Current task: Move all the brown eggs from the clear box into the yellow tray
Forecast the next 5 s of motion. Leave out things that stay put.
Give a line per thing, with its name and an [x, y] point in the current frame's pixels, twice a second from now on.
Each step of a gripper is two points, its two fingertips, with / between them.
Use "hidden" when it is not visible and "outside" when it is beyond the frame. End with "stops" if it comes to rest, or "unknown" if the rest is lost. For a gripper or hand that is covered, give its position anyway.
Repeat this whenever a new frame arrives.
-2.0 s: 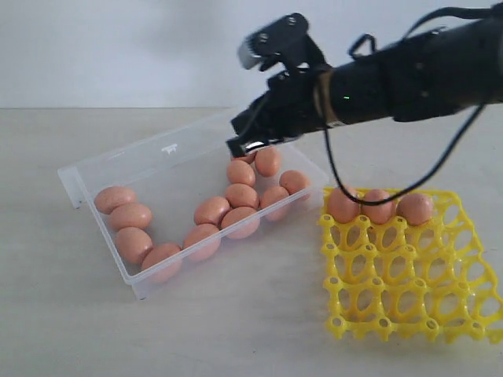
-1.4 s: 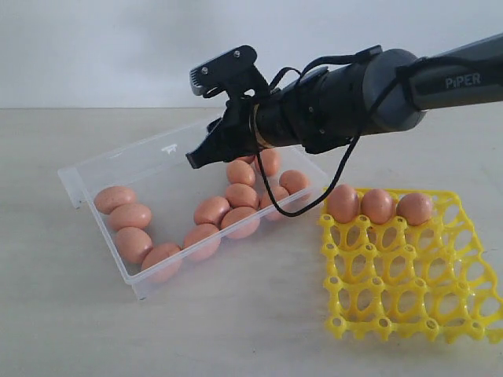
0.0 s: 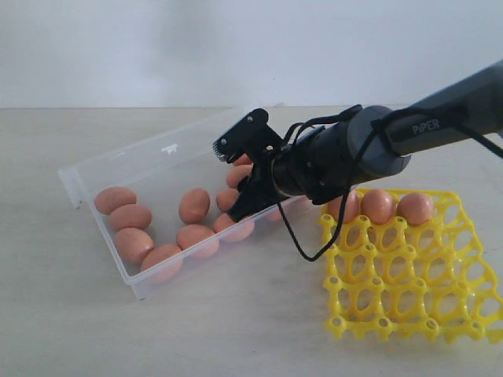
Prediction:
brown egg: [194, 206] [204, 204] [198, 206] [197, 208] [196, 210] [196, 212] [189, 215] [185, 218] [220, 123] [464, 115] [499, 178]
robot's right gripper: [247, 193]/[270, 172] [221, 89]/[257, 82] [267, 67]/[269, 17] [381, 146]/[384, 144] [228, 176]/[235, 167] [165, 215]/[177, 186] [181, 236]/[191, 204] [181, 232]/[190, 205] [176, 113]/[203, 91] [471, 115]/outside [467, 190]/outside

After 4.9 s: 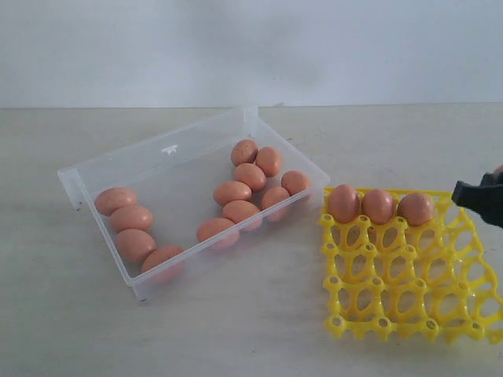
brown egg: [501, 181] [484, 168] [471, 150] [479, 112] [457, 163] [449, 185] [449, 188] [449, 192] [450, 210] stops
robot's right gripper: [486, 181]/outside [430, 190]/[466, 186] [499, 154]/outside [462, 112]/[487, 110] [430, 182]/[447, 177] [435, 185]/[453, 180] [434, 195]/[452, 191] [435, 193]/[454, 189] [433, 193]/[455, 189] [430, 163]/[452, 163] [285, 148]/[286, 148]

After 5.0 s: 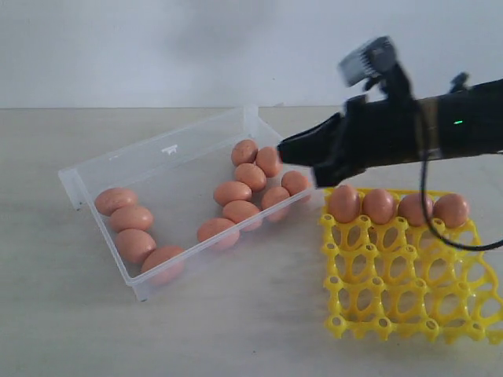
brown egg: [232, 193] [232, 193] [232, 193] [232, 193] [232, 193] [231, 192] [231, 191] [230, 190] [229, 189] [225, 177] [208, 132]
robot's right gripper: [285, 148]/[286, 148] [243, 117]/[243, 116] [154, 142]/[154, 142] [255, 33]/[255, 33] [287, 200]/[287, 200] [215, 169]/[235, 143] [228, 199]/[237, 170] [229, 203]/[237, 175] [227, 204]/[236, 177] [227, 201]/[235, 180] [197, 118]/[215, 101]

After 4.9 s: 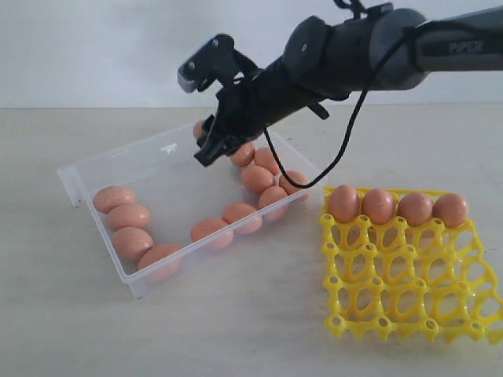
brown egg: [208, 132] hidden hidden hidden hidden [346, 226] [348, 229] [347, 232] [345, 234] stops
robot's right gripper: [203, 142]/[219, 124] [315, 119]/[343, 105] outside [336, 114]/[359, 107] [328, 223]/[348, 214] [336, 236]/[358, 227] [335, 237]/[360, 225] [331, 225]/[356, 213] [337, 217]/[348, 211] [336, 212]/[342, 209] [358, 138]/[365, 135]

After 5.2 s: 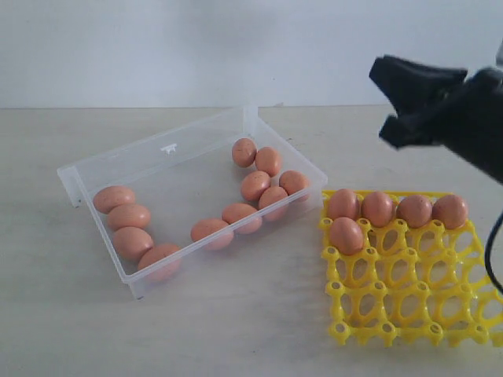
brown egg: [114, 200] [114, 200] [114, 200] [114, 200] [110, 200] [103, 201] [96, 186] [90, 174] hidden hidden hidden
brown egg: [128, 217] [128, 217] [128, 217] [128, 217] [135, 219] [152, 224] [157, 233] [160, 240] stops
clear plastic box: [191, 199] [191, 199] [191, 199] [191, 199] [189, 200] [183, 204] stops
robot's right gripper: [377, 62]/[378, 62] [190, 59]/[190, 59] [131, 224]/[132, 223] [100, 195]/[122, 157] [105, 202]/[128, 168] [103, 219]/[123, 186] [103, 220]/[113, 197] [81, 186]/[100, 166] [117, 187]/[139, 171] [172, 192]/[173, 191] [170, 192]/[201, 167]

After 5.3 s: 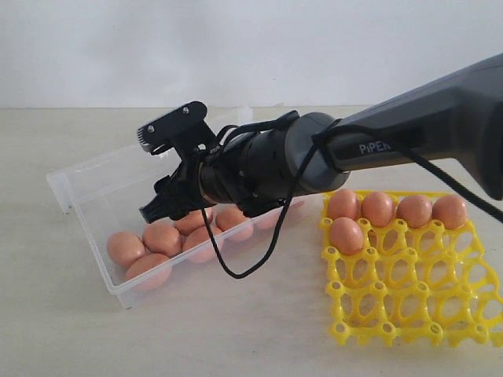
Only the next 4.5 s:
robot's right gripper: [167, 196]/[202, 175] [154, 191]/[189, 169] [279, 188]/[310, 157] [192, 185]/[229, 159] [230, 160]/[270, 158] [216, 183]/[254, 188] [217, 184]/[256, 191] [231, 185]/[267, 195] [233, 185]/[261, 193] [232, 185]/[260, 190]

